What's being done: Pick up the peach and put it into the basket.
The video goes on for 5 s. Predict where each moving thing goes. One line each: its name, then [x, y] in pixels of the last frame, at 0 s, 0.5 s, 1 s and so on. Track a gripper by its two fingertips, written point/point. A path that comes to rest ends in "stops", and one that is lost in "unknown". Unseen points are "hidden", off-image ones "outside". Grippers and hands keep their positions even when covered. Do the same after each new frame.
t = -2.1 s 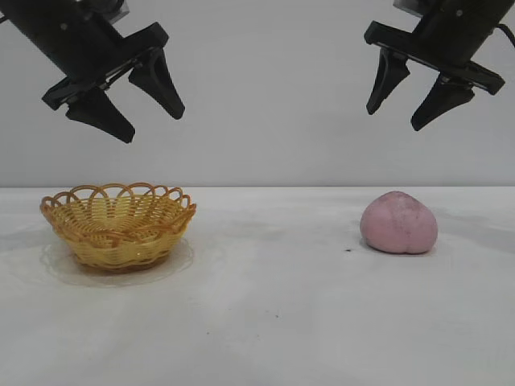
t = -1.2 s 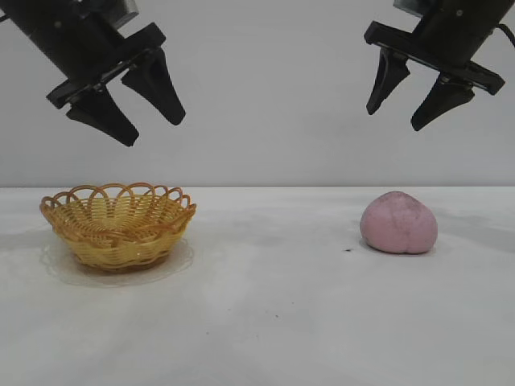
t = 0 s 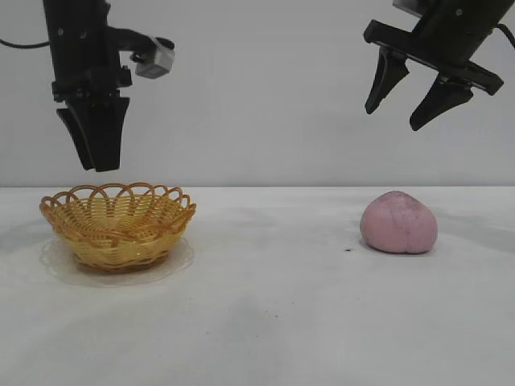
yellow wicker basket: [118, 226] [119, 225] [145, 214] [198, 201] [243, 202] [259, 207] [250, 220] stops
left gripper: [90, 168]/[108, 169] [107, 192]/[113, 194] [114, 190]/[119, 190] [135, 182]/[144, 177] [163, 201]/[174, 192] [172, 212]/[185, 201] [157, 220]/[181, 205] [124, 212]/[174, 187] [52, 144]/[82, 141] [23, 136]/[28, 137] outside

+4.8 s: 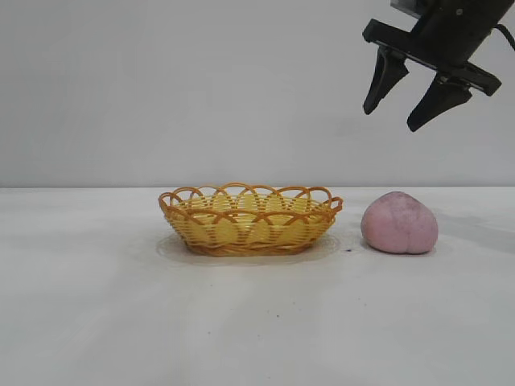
right gripper: [367, 113]/[411, 130] [367, 114]/[411, 131] [367, 115]/[412, 132] [367, 116]/[412, 132] [368, 116]/[413, 133] [388, 92]/[432, 103] [402, 99]/[433, 107] [410, 136]/[437, 139] [388, 160]/[416, 164] [383, 180]/[410, 182] [383, 199]/[408, 199]

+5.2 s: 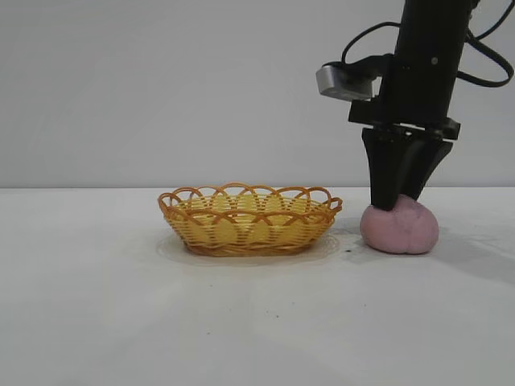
pink peach: [399, 224] [391, 186] [343, 137] [286, 143] [259, 186] [249, 213] stops
right gripper: [382, 208]/[407, 207] [384, 172]/[398, 168] [337, 122]/[350, 118] [279, 128]/[292, 124] [252, 170]/[267, 167] [247, 166]/[273, 165] [289, 136]/[313, 135] [396, 106]/[423, 111] [483, 105]/[513, 109] [509, 76]/[513, 80] outside

